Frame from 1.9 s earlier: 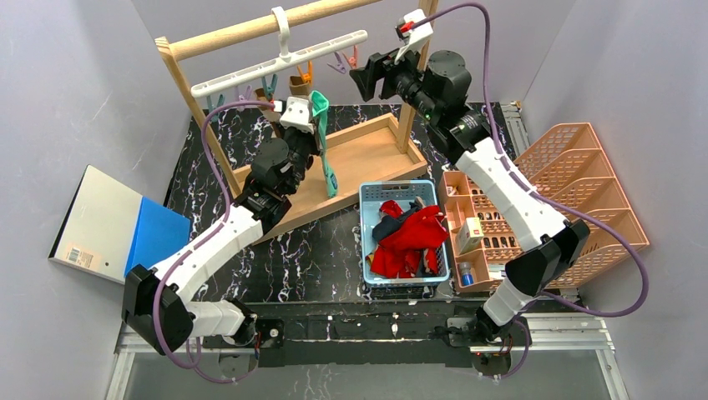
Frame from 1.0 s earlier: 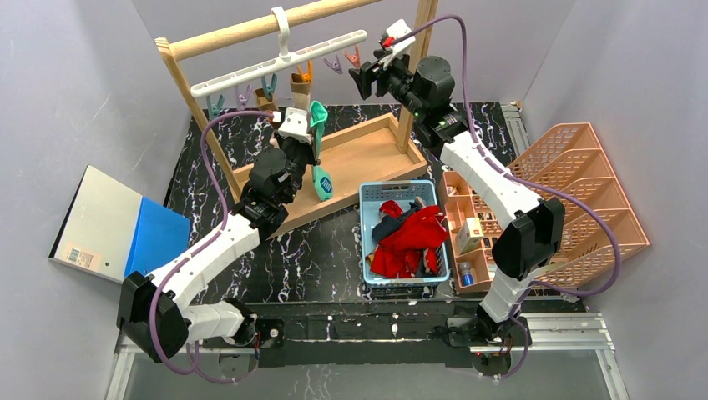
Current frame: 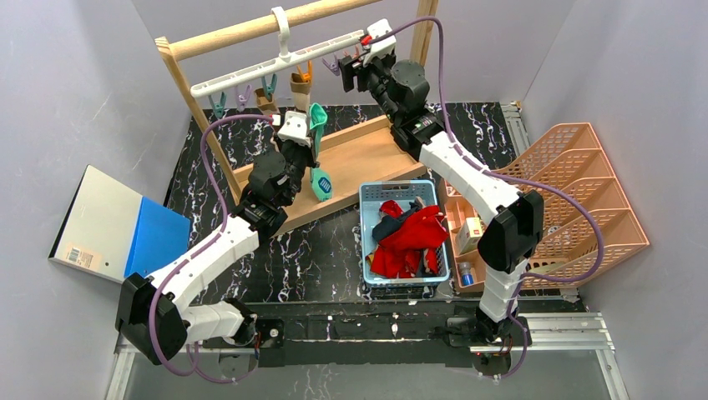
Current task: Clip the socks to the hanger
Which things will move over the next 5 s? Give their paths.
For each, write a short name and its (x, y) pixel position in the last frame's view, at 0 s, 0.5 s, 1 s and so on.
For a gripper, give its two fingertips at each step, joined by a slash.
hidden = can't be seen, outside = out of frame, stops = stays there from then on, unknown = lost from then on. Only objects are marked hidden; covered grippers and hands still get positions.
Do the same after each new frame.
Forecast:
teal sock: (319, 151) (323, 146) (327, 140) (331, 134) (340, 130) (346, 130) (345, 129) stops
robot's left gripper: (308, 126)/(310, 126) (308, 126)/(310, 126) (308, 126)/(310, 126) (309, 125)/(311, 126) (320, 102)/(322, 103) (335, 101)/(337, 102) (336, 98)/(338, 99) (336, 98)/(338, 99) (335, 95)/(338, 96) stops
robot's right gripper: (339, 59)/(365, 46) (340, 50)/(362, 40) (345, 48)/(356, 43) (345, 45)/(355, 41) (344, 44)/(352, 42) (340, 50)/(348, 49) (340, 51)/(347, 50) (340, 51)/(347, 50) (341, 50)/(347, 49) (340, 54)/(346, 53) (340, 56)/(346, 55)

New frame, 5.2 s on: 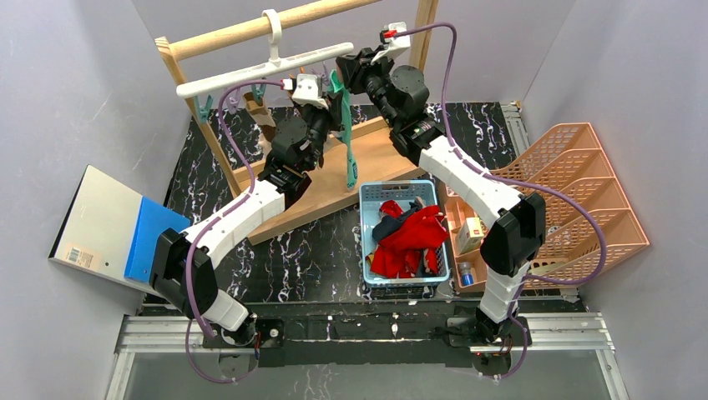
robot's left gripper: (334, 90)/(337, 90) (334, 88)/(336, 88) (334, 88)/(336, 88) (335, 87)/(338, 88) (323, 82)/(357, 92) (268, 115)/(308, 129) (275, 187)/(308, 196) (278, 222)/(309, 229) stops
robot's right gripper: (340, 57)/(346, 56) (340, 59)/(346, 58) (334, 60)/(349, 58) (327, 65)/(357, 59) (371, 71)/(404, 67) (389, 144)/(420, 135) (413, 191)/(443, 187) (409, 213)/(437, 211) (413, 223)/(436, 229) (389, 207)/(410, 205) (394, 221)/(405, 218)

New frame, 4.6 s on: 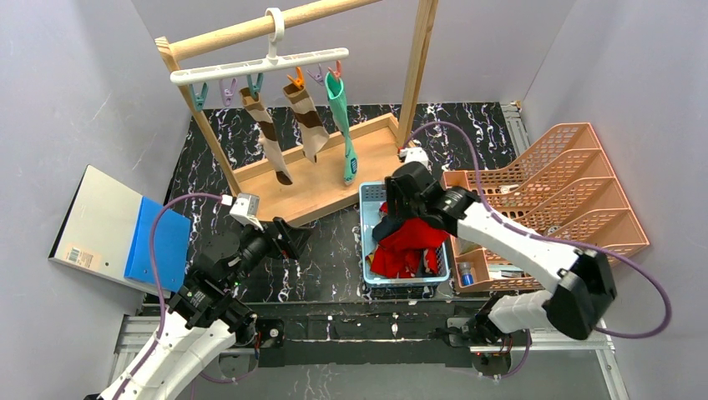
navy sock: (391, 225) (391, 226) (387, 212) (388, 214) (397, 250) (397, 250) (397, 249) (397, 235) (394, 221) (379, 232) (368, 233)
robot's left gripper: (282, 220)/(311, 229) (282, 220)/(311, 229) (282, 220)/(311, 229) (281, 220)/(311, 229) (282, 221)/(312, 229) (283, 222)/(312, 230) (283, 222)/(313, 231) (285, 220)/(314, 229) (334, 194)/(349, 215) (354, 201)/(355, 223) (354, 210)/(352, 233)
robot's right gripper: (389, 207)/(410, 205) (394, 221)/(405, 218) (396, 209)/(396, 209) (400, 201)/(402, 201) (394, 235)/(410, 229) (402, 237)/(418, 237) (402, 235)/(412, 236) (402, 216)/(402, 216) (393, 214)/(393, 214) (381, 208)/(381, 208) (364, 205)/(364, 205)

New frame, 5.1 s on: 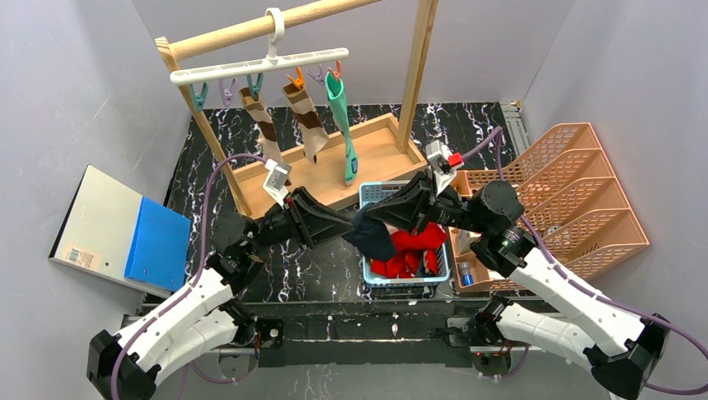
navy sock: (370, 234) (364, 232) (339, 210) (326, 205) (322, 203) (323, 201) (324, 200) (325, 199) stops
robot's left gripper: (354, 218)/(354, 223) (346, 211)/(347, 212) (325, 199)/(326, 201) (311, 197)/(312, 199) (311, 197)/(312, 199) (304, 184)/(326, 222) (324, 181)/(345, 218) (344, 179)/(356, 206) (351, 186)/(362, 215) (357, 210)/(355, 252) (357, 218)/(352, 253)
robot's right gripper: (366, 208)/(366, 208) (373, 230)/(375, 213) (364, 194)/(371, 200) (339, 185)/(347, 197) (328, 184)/(332, 192) (333, 182)/(333, 182) (397, 193)/(397, 193) (390, 195)/(390, 195) (379, 208)/(379, 208) (382, 230)/(382, 230) (374, 233)/(374, 233)

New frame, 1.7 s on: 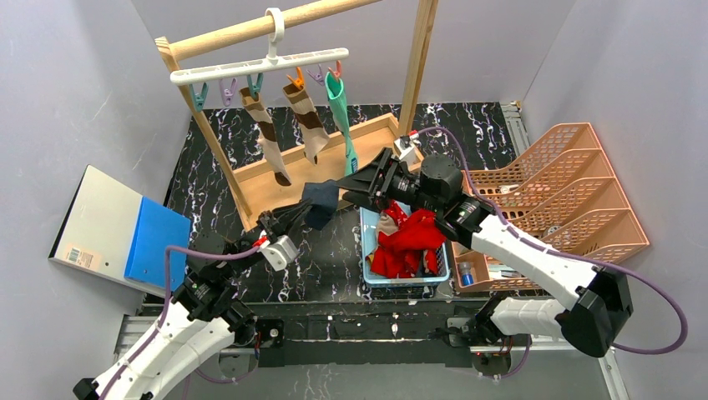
navy sock: (321, 203) (322, 202) (323, 201) (324, 200) (326, 199) (327, 198) (328, 196) (329, 195) stops
robot's left gripper: (311, 197)/(312, 199) (311, 197)/(312, 199) (302, 184)/(326, 222) (336, 178)/(354, 212) (346, 180)/(357, 205) (351, 191)/(359, 229) (361, 213)/(358, 253) (354, 220)/(350, 253) (358, 221)/(355, 245) (358, 232)/(357, 235) (342, 194)/(343, 197)
robot's right gripper: (336, 182)/(343, 194) (329, 186)/(330, 188) (348, 176)/(348, 176) (394, 199)/(394, 199) (386, 195)/(386, 195) (381, 215)/(381, 215) (378, 231)/(378, 231) (374, 233)/(374, 233) (372, 236)/(372, 236) (369, 235)/(369, 235) (384, 215)/(390, 190)

